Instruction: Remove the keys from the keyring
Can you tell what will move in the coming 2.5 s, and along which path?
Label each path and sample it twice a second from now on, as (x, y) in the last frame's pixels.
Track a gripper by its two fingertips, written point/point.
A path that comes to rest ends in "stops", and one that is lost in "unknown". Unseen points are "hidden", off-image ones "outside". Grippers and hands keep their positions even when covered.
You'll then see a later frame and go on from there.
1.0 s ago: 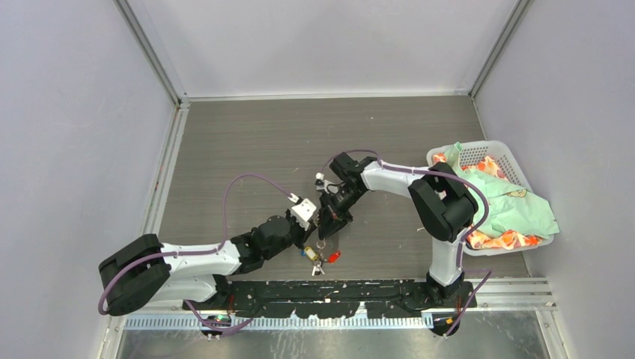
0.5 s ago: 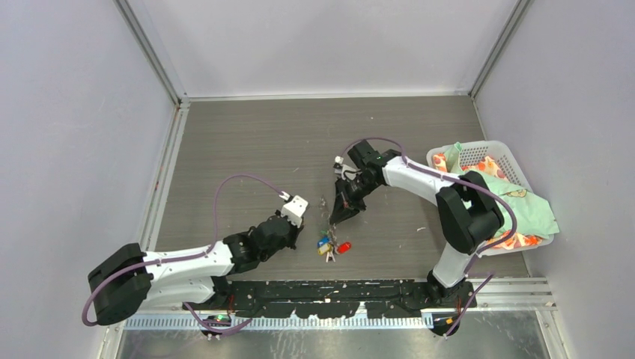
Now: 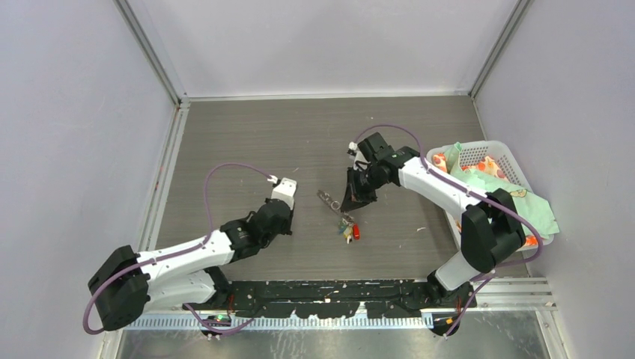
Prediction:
metal keyring holder with tagged keys: (340, 214) (357, 198) (369, 187) (372, 191) (359, 198) (355, 200)
robot's left gripper: (289, 213)/(290, 213) (274, 205)/(290, 208) (270, 200)/(298, 204) stops
robot's right gripper: (344, 210)/(344, 210) (361, 192)/(361, 192) (372, 182)/(372, 182) (377, 177)/(381, 178) (376, 172)/(387, 175) (379, 165)/(407, 173)

